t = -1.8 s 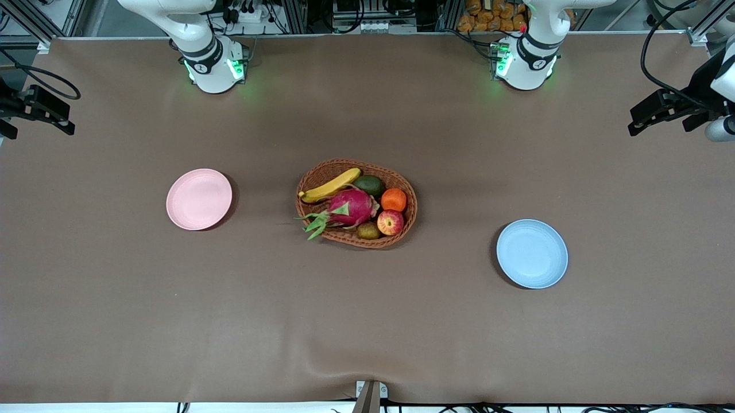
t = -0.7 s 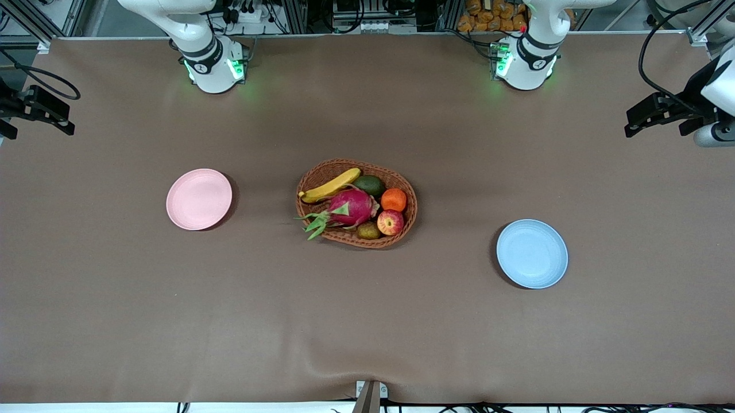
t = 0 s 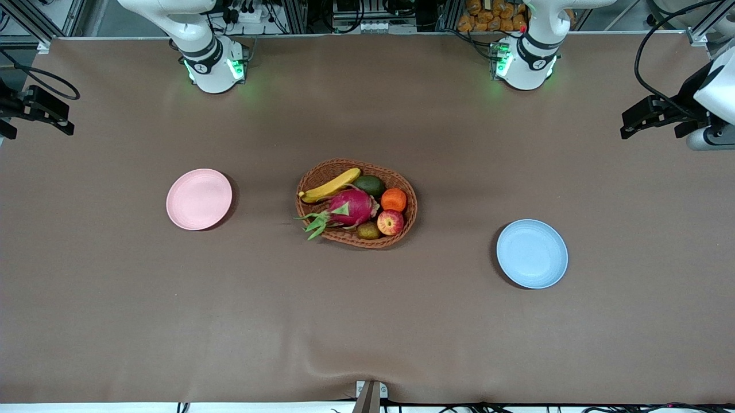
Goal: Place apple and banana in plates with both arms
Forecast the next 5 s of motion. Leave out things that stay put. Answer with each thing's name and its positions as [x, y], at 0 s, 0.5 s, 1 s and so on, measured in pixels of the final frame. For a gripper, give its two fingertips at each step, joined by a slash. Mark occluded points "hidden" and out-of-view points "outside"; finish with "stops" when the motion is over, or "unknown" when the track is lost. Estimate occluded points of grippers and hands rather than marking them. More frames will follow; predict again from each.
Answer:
robot's left gripper: [625, 135]/[674, 133] [617, 138]/[666, 137] [614, 141]/[662, 140] [612, 144]/[661, 143] [612, 145]/[661, 144] [602, 147]/[650, 148] [558, 167]/[602, 167] [514, 175]/[555, 170] [468, 190]/[507, 182] [432, 201]/[467, 189] [403, 215]/[435, 202]

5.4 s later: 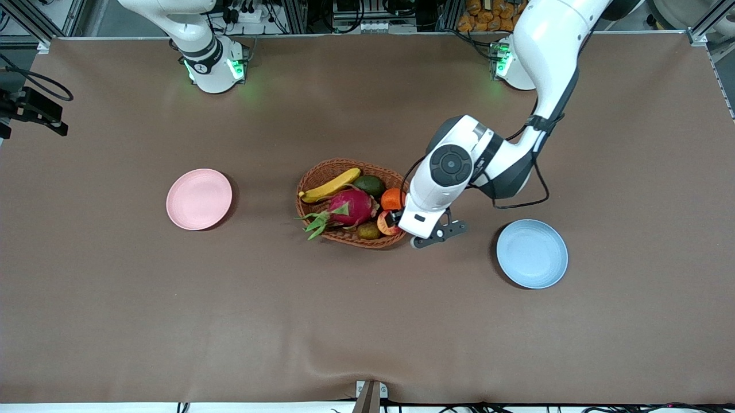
red apple: [390, 223] [390, 223] [390, 223] [390, 223] hidden hidden hidden [446, 232] [485, 241] [510, 244] [528, 246]
robot's left gripper: [396, 223]/[427, 211] [384, 227]/[414, 217] [380, 230]/[410, 219] [376, 229]/[405, 219] [377, 229]/[404, 220] [378, 229]/[401, 221] [386, 232]/[410, 223] [434, 242]/[458, 229] [477, 251]/[500, 236] [512, 251]/[535, 239] [521, 255]/[543, 244]

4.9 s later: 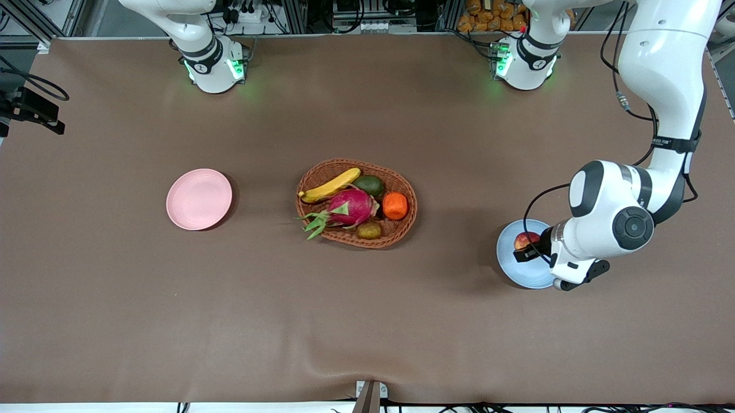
robot's left gripper: [519, 254]/[541, 243] [528, 257]/[549, 247] [524, 258]/[545, 248] [531, 265]/[557, 252] [557, 254]/[589, 241] [593, 225]/[634, 216] [613, 180]/[660, 172] [617, 161]/[665, 154] [614, 139]/[663, 134] [618, 138]/[667, 132] [625, 138]/[672, 132]
robot's right gripper: [9, 133]/[61, 130] [9, 133]/[62, 130] [12, 133]/[64, 130] [12, 133]/[64, 130] [11, 133]/[63, 130] [29, 151]/[77, 147] [157, 168]/[194, 175] [236, 181]/[263, 200] [282, 191]/[298, 205] [291, 193]/[301, 204] [295, 191]/[304, 200]

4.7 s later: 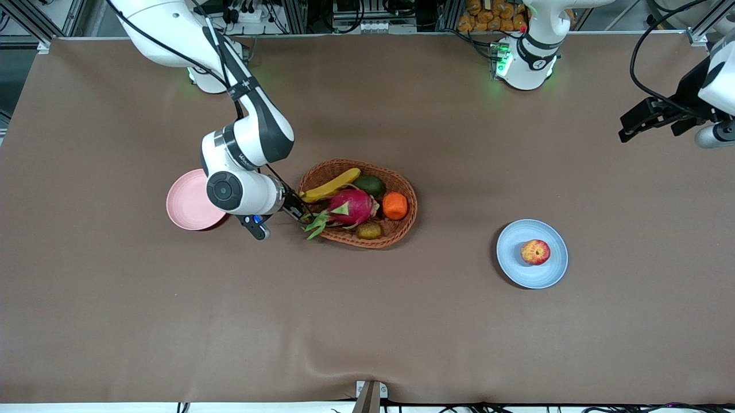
yellow banana: [331, 186] [330, 186] [329, 186] [325, 184] [303, 177] [257, 184] [212, 190] [202, 190] stops
robot's right gripper: [292, 193]/[302, 203] [297, 190]/[305, 199] [299, 194]/[303, 197] [298, 194]/[301, 197] [271, 190]/[275, 192] [205, 206]/[210, 207] [177, 214]/[182, 214] [187, 212]/[192, 212] [183, 215]/[189, 214] [165, 218]/[193, 216] [122, 217]/[161, 216]

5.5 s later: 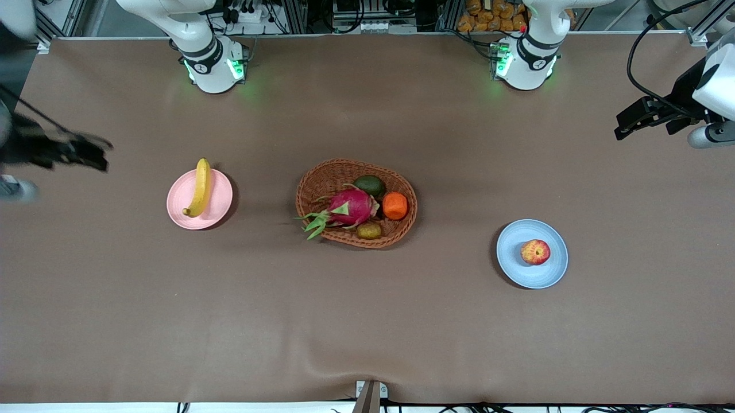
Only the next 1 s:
robot's right gripper: [56, 166]/[105, 168] [43, 121]/[92, 125] [34, 126]/[85, 131]

